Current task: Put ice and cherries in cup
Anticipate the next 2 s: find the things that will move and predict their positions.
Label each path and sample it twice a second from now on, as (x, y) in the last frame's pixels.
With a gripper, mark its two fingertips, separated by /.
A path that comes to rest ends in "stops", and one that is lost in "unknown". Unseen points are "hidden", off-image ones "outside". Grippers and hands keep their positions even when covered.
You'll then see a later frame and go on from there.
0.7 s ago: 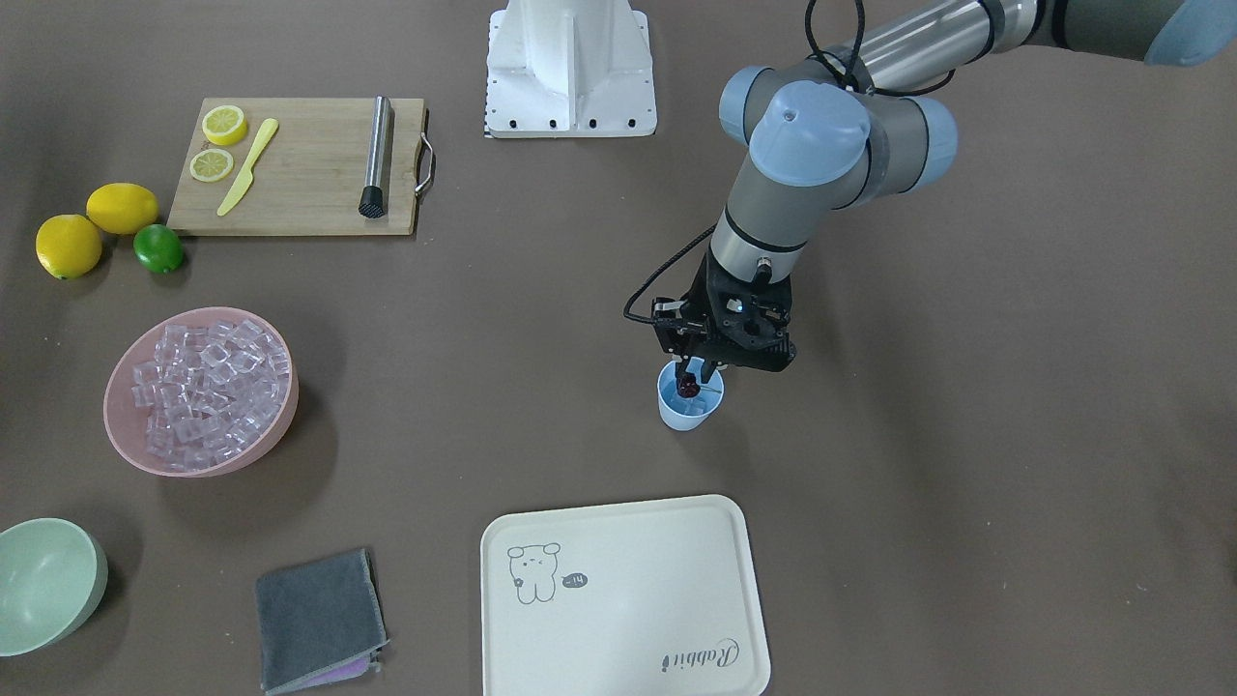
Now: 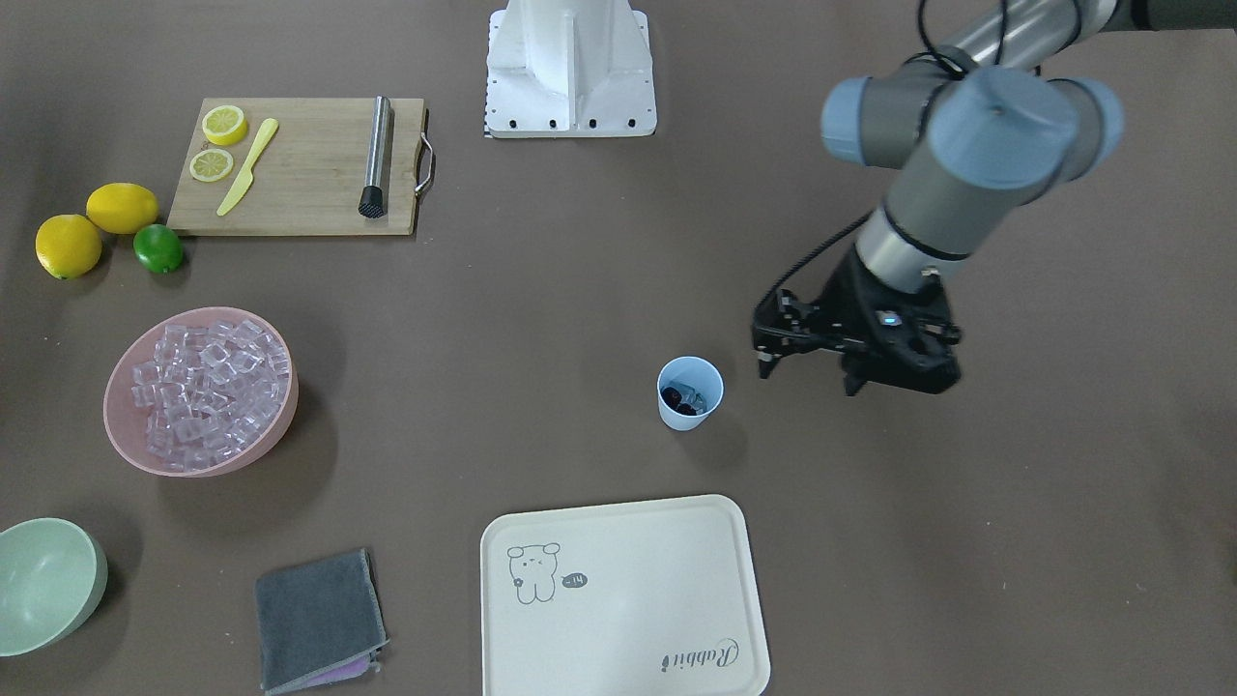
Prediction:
robot's left gripper: (850, 386)/(773, 370) (1199, 381)/(1113, 359) outside outside outside

